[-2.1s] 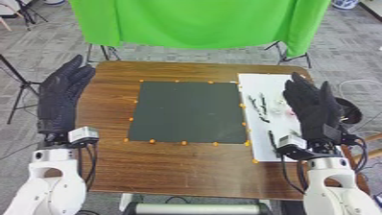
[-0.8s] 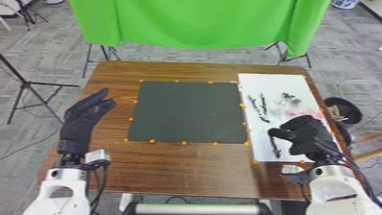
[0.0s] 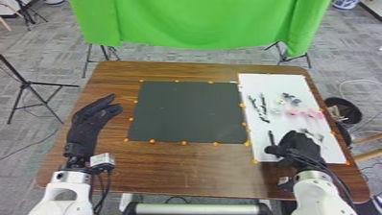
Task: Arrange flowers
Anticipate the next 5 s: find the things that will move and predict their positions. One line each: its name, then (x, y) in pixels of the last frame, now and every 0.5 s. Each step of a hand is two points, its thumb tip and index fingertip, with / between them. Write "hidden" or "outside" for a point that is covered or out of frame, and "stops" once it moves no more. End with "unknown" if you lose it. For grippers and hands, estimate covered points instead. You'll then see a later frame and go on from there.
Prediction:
short leafy green sprig: (274, 144) (275, 144) (275, 143) (266, 132) (256, 120) hidden hidden hidden hidden hidden hidden
left robot hand: (114, 96)/(122, 108) (115, 96)/(123, 109) (116, 97)/(123, 110) (113, 96)/(120, 109) (108, 95)/(116, 108) (94, 93)/(101, 105) (85, 91)/(91, 103) (93, 93)/(98, 103) (106, 96)/(112, 107) (110, 95)/(116, 106) (112, 95)/(118, 106)
right robot hand: (266, 150)/(279, 145) (273, 152)/(278, 147) (274, 150)/(277, 147) (265, 137)/(268, 134) (254, 121)/(258, 119) (217, 102)/(220, 99) (174, 88)/(176, 85) (152, 105)/(155, 102) (159, 116)/(162, 112) (155, 127)/(158, 124) (152, 130)/(156, 126)

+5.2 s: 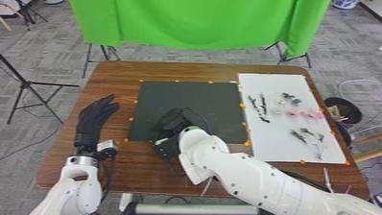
left robot hand: (113, 96)/(119, 106) (104, 98)/(111, 109) (94, 99)/(102, 111) (97, 100)/(105, 112) (99, 99)/(107, 111) (99, 99)/(108, 111) (96, 101)/(104, 113) (93, 103)/(102, 116) (94, 104)/(102, 117) stops
right robot hand: (152, 131)/(156, 127) (150, 132)/(144, 127) (150, 137)/(130, 131) (150, 136)/(132, 130) (151, 134)/(139, 124) (150, 118)/(146, 105) (207, 92)/(215, 77) (281, 93)/(297, 76) (311, 121)/(326, 107) (309, 137)/(325, 131) (311, 146)/(319, 142)

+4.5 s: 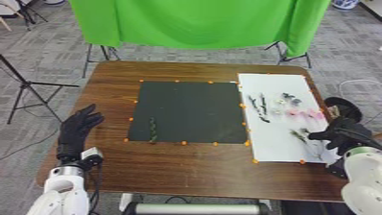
branched stem with green buds: (309, 142) (312, 142) (319, 137) (277, 100) (238, 86) (202, 108) (184, 121) (181, 125) (180, 127) stops
left robot hand: (95, 105)/(103, 118) (95, 106)/(104, 119) (95, 106)/(104, 119) (96, 106)/(104, 119) (97, 106)/(105, 119) (97, 107)/(105, 119) (101, 106)/(109, 119) (104, 105)/(112, 119) stops
right robot hand: (309, 137)/(325, 131) (311, 146)/(319, 142) (318, 140)/(322, 137) (277, 104)/(282, 101) (239, 90)/(244, 86) (205, 110)/(208, 104) (187, 122)/(189, 116) (183, 126)/(184, 120) (179, 125)/(184, 116) (175, 120)/(187, 107) (175, 112)/(193, 100)

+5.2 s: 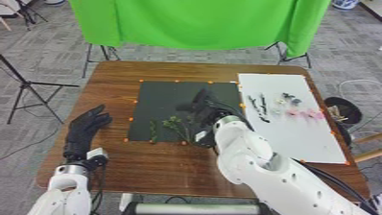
dark green forked sprig: (260, 108) (260, 108) (260, 108) hidden hidden hidden (260, 110) (259, 113) (258, 116) (253, 116) (247, 116)
right robot hand: (177, 108)/(196, 97) (184, 130)/(202, 121) (177, 136)/(194, 127) (197, 120)/(212, 107) (224, 99)/(238, 81) (237, 105)/(250, 91) (249, 110)/(262, 101) (250, 112)/(258, 104) (251, 114)/(255, 108) (249, 111)/(252, 106) (246, 106)/(250, 103)

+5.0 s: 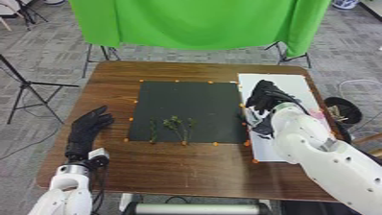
dark green forked sprig: (247, 116) (247, 119) (246, 120) (244, 119) (235, 114) (217, 111) (212, 118) (212, 122) (214, 123) (214, 124) (211, 124)
right robot hand: (246, 106)/(250, 103) (246, 118)/(252, 114) (245, 121)/(250, 116) (243, 121)/(247, 116) (233, 117)/(237, 112) (213, 114)/(217, 110) (209, 121)/(213, 115) (210, 124)/(214, 118) (212, 122)/(216, 117) (213, 123)/(217, 117) (207, 122)/(211, 117)

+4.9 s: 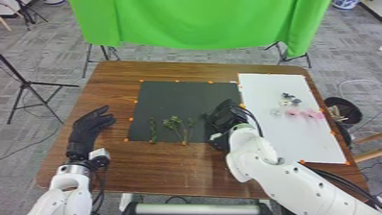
pale whitish-green flower: (276, 112) (276, 112) (276, 112) (276, 112) (276, 112) (276, 112) hidden (276, 112) (273, 112) (241, 94) (170, 100)
left robot hand: (109, 106)/(116, 120) (109, 106)/(116, 120) (109, 106)/(116, 120) (109, 106)/(116, 120) (109, 106)/(116, 120) (109, 106)/(116, 120) (109, 106)/(116, 120) (107, 105)/(114, 119) (90, 97)/(98, 109) (71, 91)/(80, 104) (64, 107)/(73, 118)
right robot hand: (207, 122)/(211, 117) (207, 121)/(210, 116) (208, 119)/(210, 113) (213, 124)/(212, 115) (217, 128)/(215, 116) (229, 116)/(234, 105) (256, 112)/(265, 100) (271, 118)/(276, 110) (273, 115)/(276, 111) (244, 99)/(245, 93) (174, 103)/(173, 97)

